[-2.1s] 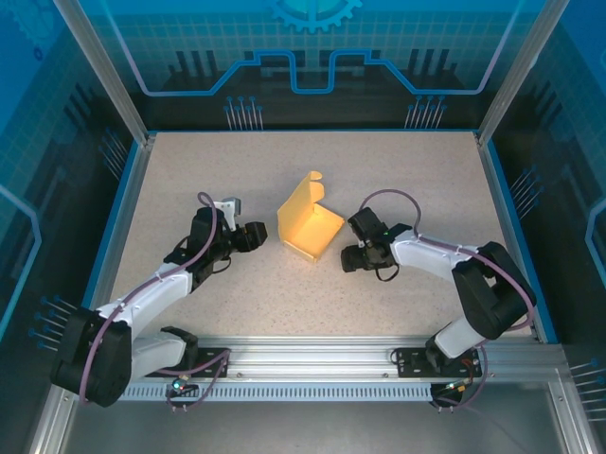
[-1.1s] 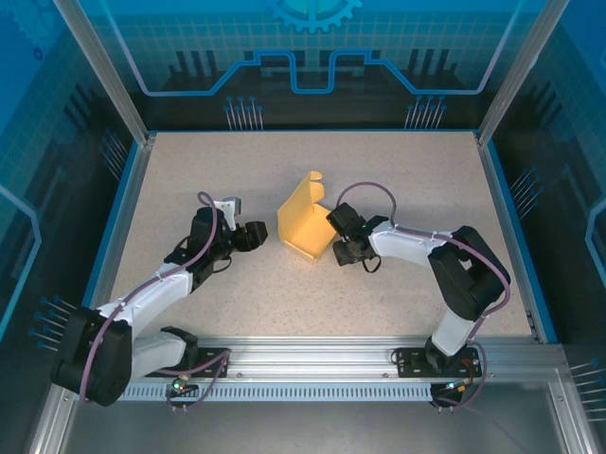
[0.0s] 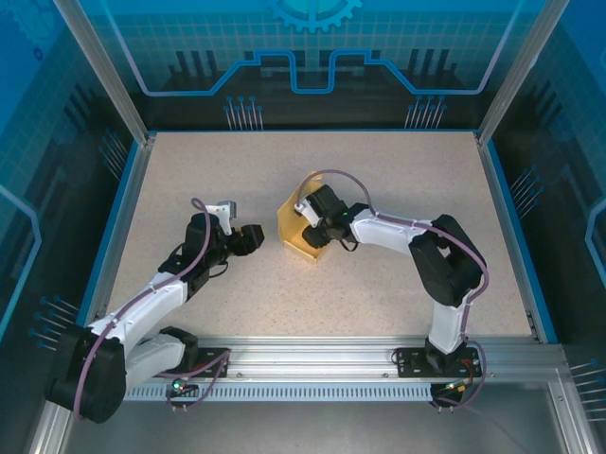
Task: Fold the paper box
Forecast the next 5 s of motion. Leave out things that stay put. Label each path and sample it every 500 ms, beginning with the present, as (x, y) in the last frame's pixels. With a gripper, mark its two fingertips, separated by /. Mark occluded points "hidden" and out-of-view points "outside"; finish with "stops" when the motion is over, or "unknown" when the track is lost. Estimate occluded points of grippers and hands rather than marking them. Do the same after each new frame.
robot's left gripper: (243, 231)/(260, 229) (243, 231)/(260, 229) (243, 231)/(260, 229) (257, 222)/(273, 222) (250, 222)/(268, 222) (246, 221)/(266, 221) (234, 228)/(256, 227) (237, 235)/(258, 234) (254, 226)/(272, 229) (265, 219)/(273, 220) (267, 220)/(269, 221)
robot's right gripper: (310, 235)/(319, 226) (307, 237)/(319, 226) (313, 235)/(328, 223) (334, 209)/(353, 202) (329, 215)/(347, 212) (323, 219)/(339, 216) (320, 238)/(336, 234) (329, 225)/(347, 217) (324, 205)/(336, 195) (326, 201)/(331, 197) (327, 200)/(328, 199)

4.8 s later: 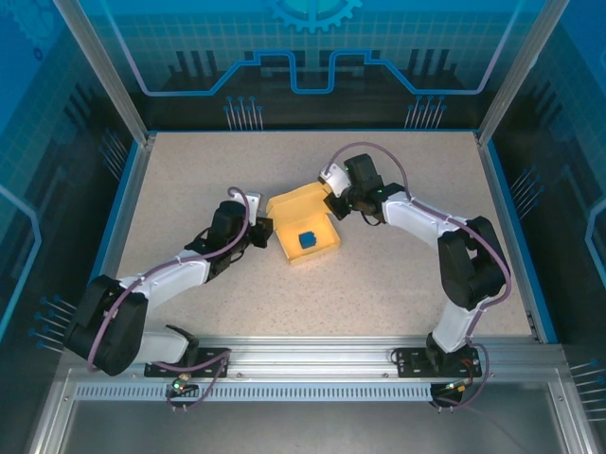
yellow paper box: (303, 222) (301, 221) (300, 220) (300, 208) (303, 212) (306, 217) (306, 223) (304, 230) (303, 237) (302, 242) (302, 245)
small blue block: (307, 239) (306, 238) (304, 237) (304, 225) (305, 228) (306, 225) (306, 229) (305, 233) (303, 238) stops
robot's left gripper: (266, 220)/(270, 221) (268, 219)/(269, 220) (270, 213)/(270, 213) (272, 201)/(272, 201) (276, 205)/(276, 205) (278, 216)/(278, 216) (276, 220)/(277, 220) (276, 226)/(277, 226) (274, 233)/(277, 233) (267, 235)/(277, 235) (262, 241)/(279, 243)
robot's right gripper: (327, 200)/(329, 199) (327, 201)/(327, 200) (329, 201)/(329, 201) (329, 191)/(329, 191) (329, 195)/(330, 195) (331, 206)/(331, 206) (332, 211)/(332, 211) (332, 219)/(332, 219) (331, 224)/(332, 224) (331, 229)/(332, 229) (332, 230)/(332, 230)

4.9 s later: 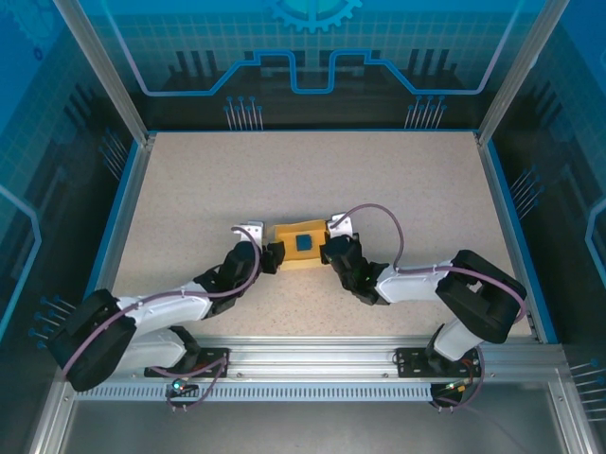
robot's left gripper: (263, 240)/(279, 242) (253, 238)/(273, 242) (269, 197)/(288, 201) (293, 209)/(304, 212) (297, 219)/(307, 222) (300, 228)/(308, 231) (297, 235)/(306, 238) (298, 236)/(306, 239) (297, 244)/(306, 246) (296, 245)/(306, 248) (271, 237)/(287, 239)
robot's right gripper: (332, 230)/(332, 230) (331, 231)/(331, 231) (331, 232)/(331, 232) (332, 233)/(332, 233) (332, 235)/(333, 234) (333, 238)/(335, 238) (333, 245)/(339, 243) (341, 252)/(355, 247) (342, 233)/(358, 227) (328, 253)/(344, 248) (327, 250)/(343, 246)

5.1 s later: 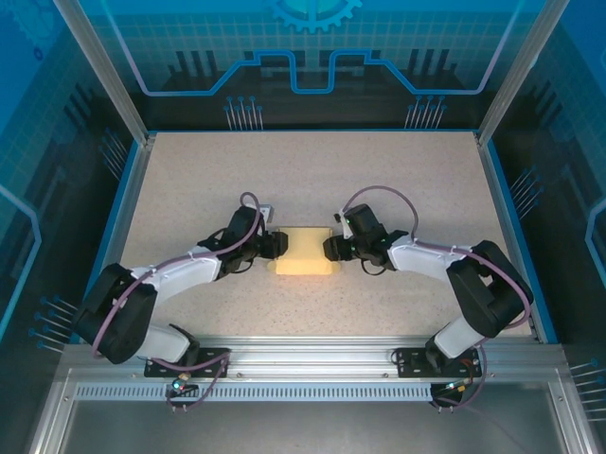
yellow paper box: (305, 251) (316, 245) (323, 246) (323, 246) (326, 243) (329, 241) (330, 240) (331, 241) stops
robot's left gripper: (267, 239)/(284, 240) (286, 254)/(301, 255) (282, 247)/(300, 250) (292, 228)/(309, 231) (299, 242)/(312, 244) (303, 236)/(315, 238) (297, 232)/(311, 234) (299, 236)/(312, 237) (302, 237)/(314, 238) (306, 238)/(316, 239) (317, 250)/(327, 250)
robot's right gripper: (328, 248)/(343, 244) (331, 226)/(346, 223) (346, 225)/(365, 221) (332, 260)/(351, 258) (335, 244)/(351, 245) (336, 246)/(349, 247) (337, 245)/(349, 246) (340, 246)/(353, 247) (337, 247)/(348, 249) (337, 241)/(345, 243) (338, 236)/(347, 236)

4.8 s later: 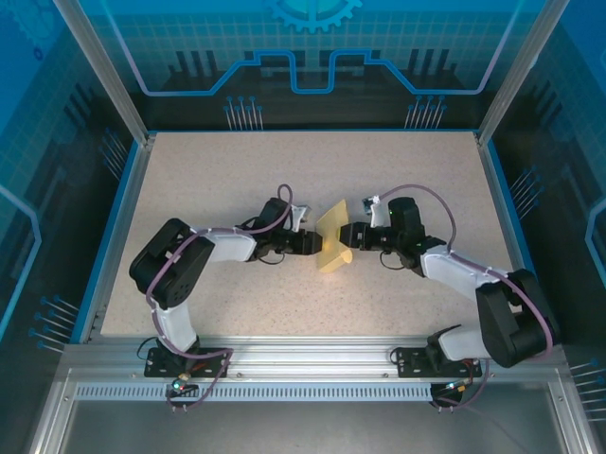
yellow paper box: (333, 236) (335, 239) (335, 240) (333, 240) (331, 240) (331, 240) (330, 240) (330, 239) (326, 235) (322, 231) (321, 231)
robot's left gripper: (312, 244)/(322, 245) (317, 250)/(327, 251) (314, 246)/(324, 247) (301, 244)/(314, 245) (300, 263)/(316, 272) (318, 256)/(339, 273) (316, 247)/(338, 261) (319, 247)/(337, 258) (313, 248)/(326, 256) (305, 240)/(316, 247) (299, 237)/(307, 245)
robot's right gripper: (337, 233)/(345, 234) (337, 237)/(345, 237) (329, 237)/(338, 237) (324, 236)/(331, 237) (323, 235)/(330, 236) (323, 235)/(329, 236) (323, 234)/(328, 236) (322, 234)/(328, 235) (322, 233)/(331, 235) (332, 215)/(347, 215) (344, 205)/(359, 195)

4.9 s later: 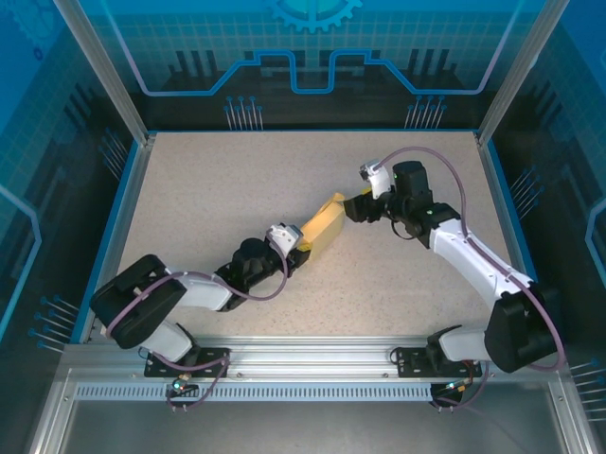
yellow paper box: (321, 231) (320, 234) (318, 237) (317, 240) (317, 240) (317, 240) (318, 240) (318, 241) (319, 242) stops
robot's left gripper: (301, 236)/(309, 244) (295, 244)/(302, 252) (296, 244)/(302, 252) (295, 244)/(302, 253) (296, 244)/(303, 253) (296, 244)/(303, 253) (296, 244)/(303, 253) (296, 244)/(303, 253) (296, 244)/(303, 253) (294, 244)/(304, 256) (288, 235)/(303, 252)
robot's right gripper: (345, 203)/(361, 194) (340, 214)/(348, 199) (339, 212)/(341, 206) (339, 209)/(339, 209) (340, 212)/(340, 211) (340, 212)/(340, 212) (341, 214)/(341, 213) (341, 214)/(341, 214) (343, 217)/(343, 217) (345, 220)/(345, 220) (343, 224)/(343, 224)

